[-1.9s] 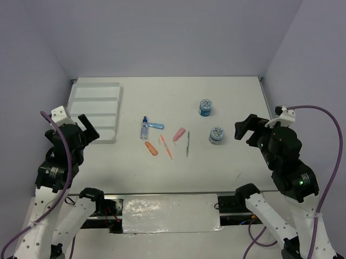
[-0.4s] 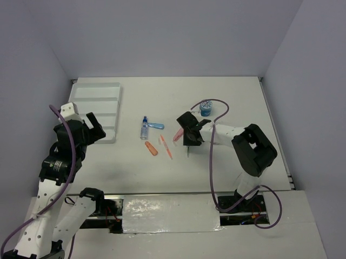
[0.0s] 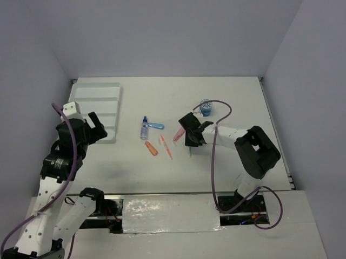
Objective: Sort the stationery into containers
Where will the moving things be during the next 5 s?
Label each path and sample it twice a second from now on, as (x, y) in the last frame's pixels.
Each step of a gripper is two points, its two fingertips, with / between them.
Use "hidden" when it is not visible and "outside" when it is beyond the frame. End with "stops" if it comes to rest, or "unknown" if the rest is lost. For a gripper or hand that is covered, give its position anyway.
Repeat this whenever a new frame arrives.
green pen: (190, 145) (204, 131) (218, 135) (216, 136) (215, 138) (215, 138) (214, 138) (209, 138) (190, 141) (174, 145) (169, 144)
clear pen cap: (175, 144) (175, 144) (175, 144) hidden hidden hidden hidden hidden (163, 101) (161, 103) (162, 108)
robot's left gripper: (82, 132)/(103, 124) (141, 129)/(159, 122) (173, 138)/(184, 135) (171, 142)/(181, 139) (170, 142)/(177, 140) (171, 143)/(176, 141) (172, 143)/(174, 142) (171, 142)/(173, 141) (167, 102)/(169, 102) (159, 102)/(160, 102) (162, 111)/(163, 111)
robot's right gripper: (191, 144)/(191, 144) (204, 130)/(204, 130) (219, 135)/(219, 135) (217, 137)/(217, 137) (216, 138)/(216, 138) (215, 138)/(215, 138) (215, 138)/(215, 138) (209, 140)/(209, 140) (190, 142)/(190, 142) (169, 150)/(169, 150) (169, 145)/(169, 145)

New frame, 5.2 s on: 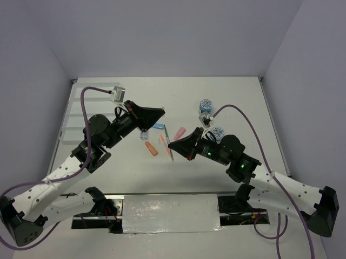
green pen: (169, 144) (170, 140) (170, 138) (170, 137) (170, 134) (168, 129) (164, 128) (165, 124) (163, 121) (164, 125) (165, 127)
clear pen cap: (163, 110) (165, 111) (166, 111) (167, 112) (168, 113) (166, 111) (161, 109) (161, 106) (161, 103) (162, 107) hidden
robot's left gripper: (162, 110)/(164, 110) (164, 111)/(165, 111) (165, 112)/(167, 112) (166, 112)/(168, 112) (167, 112)/(168, 113) (166, 110)/(167, 111) (161, 110)/(169, 114) (159, 107)/(166, 112) (166, 113)/(167, 114) (168, 119)/(169, 120) (161, 104)/(171, 118)
robot's right gripper: (169, 143)/(169, 143) (170, 140)/(170, 140) (170, 139)/(170, 139) (170, 138)/(170, 138) (170, 134)/(170, 134) (168, 130)/(168, 130) (164, 128)/(164, 128) (164, 124)/(164, 124) (163, 123)/(163, 123) (158, 130)/(159, 129) (159, 131)/(160, 130)

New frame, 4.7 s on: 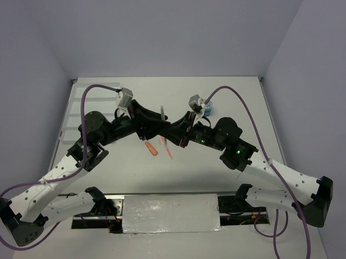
green pen: (164, 127) (165, 127) (165, 127) (163, 120) (162, 116) (162, 110) (163, 107) (160, 111) (128, 110) (97, 117) (88, 130)
clear pen cap: (162, 110) hidden hidden hidden hidden (162, 89) (161, 90) (157, 93) hidden hidden hidden
robot's left gripper: (166, 116)/(171, 123) (159, 98)/(168, 111) (165, 105)/(169, 109) (167, 105)/(168, 107) (163, 99)/(165, 101) (160, 97)/(163, 99) (151, 98)/(164, 103) (154, 101)/(164, 105) (151, 100)/(153, 100) (89, 123)/(90, 121) (79, 133)/(79, 131)
robot's right gripper: (158, 131)/(159, 129) (159, 132)/(160, 130) (159, 131)/(160, 129) (158, 127)/(159, 126) (158, 118)/(159, 117) (157, 118)/(158, 116) (157, 111)/(158, 109) (154, 116)/(155, 114) (149, 123)/(159, 109) (162, 131)/(174, 120) (162, 133)/(173, 123)

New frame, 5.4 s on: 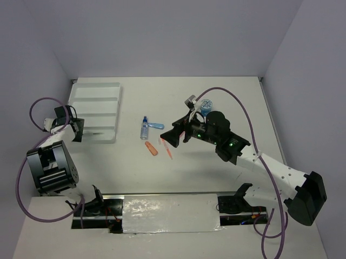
orange pen: (166, 147) (166, 147) (166, 147) (166, 146) (168, 143) (179, 133) (201, 128) (201, 132) (197, 136) (186, 139) (168, 140)
robot's left gripper: (80, 137)/(82, 124) (75, 119)/(81, 101) (79, 119)/(95, 108) (87, 128)/(105, 120) (90, 127)/(108, 119) (130, 127)/(147, 122) (152, 134)/(162, 131) (153, 140)/(161, 139) (157, 140)/(159, 140) (156, 118)/(158, 117) (156, 111)/(158, 110)
robot's right gripper: (161, 134)/(172, 124) (158, 130)/(172, 126) (162, 142)/(169, 139) (163, 143)/(167, 142) (166, 144)/(166, 144) (178, 121)/(179, 121) (202, 123)/(203, 123) (201, 129)/(202, 129) (198, 130)/(199, 130) (184, 140)/(184, 140) (167, 138)/(168, 137)

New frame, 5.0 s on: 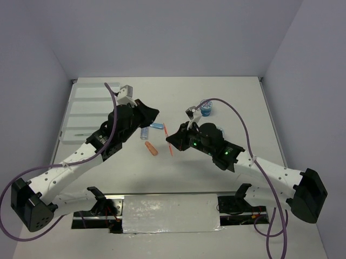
orange pen: (168, 140) (165, 138) (166, 137) (166, 134) (165, 130) (163, 127) (162, 125) (162, 124) (163, 122) (162, 119) (162, 123)
clear pen cap: hidden hidden hidden hidden hidden (159, 110) hidden (160, 107) (161, 106) (159, 103) (159, 106)
robot's left gripper: (156, 111)/(158, 110) (159, 111)/(161, 111) (160, 112)/(161, 111) (160, 112)/(162, 112) (162, 113)/(163, 113) (159, 110)/(164, 111) (154, 104)/(163, 106) (158, 107)/(165, 109) (158, 111)/(166, 113) (158, 112)/(164, 114) (162, 115)/(163, 116)
robot's right gripper: (167, 138)/(168, 137) (164, 136)/(165, 136) (165, 134)/(166, 134) (165, 132)/(166, 132) (165, 127)/(166, 127) (162, 124)/(162, 124) (161, 123)/(161, 122) (161, 122)/(162, 122) (162, 119)/(163, 118) (161, 118)/(161, 118) (158, 123)/(161, 119)

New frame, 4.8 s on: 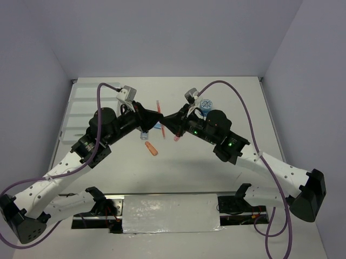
orange pen: (161, 120) (163, 126) (164, 127) (164, 127) (164, 127) (163, 126) (163, 118) (162, 113) (162, 111) (162, 114) (163, 111)
clear pen cap: (158, 104) (162, 111) (162, 112) (163, 111) hidden hidden hidden hidden (158, 95) (160, 98) (163, 94)
robot's left gripper: (161, 114)/(163, 114) (163, 119)/(165, 121) (157, 111)/(169, 124) (158, 105)/(168, 112) (161, 107)/(167, 112) (164, 109)/(166, 110) (163, 101)/(164, 102) (161, 99)/(162, 100) (147, 103)/(162, 106) (147, 103)/(159, 107) (151, 105)/(162, 111)
robot's right gripper: (160, 119)/(161, 119) (156, 128)/(158, 125) (157, 130)/(157, 129) (157, 130)/(157, 128) (156, 131)/(157, 129) (156, 131)/(157, 130) (156, 121)/(157, 120) (155, 117)/(156, 116) (157, 113)/(158, 111) (153, 118)/(154, 117) (153, 115)/(155, 114)

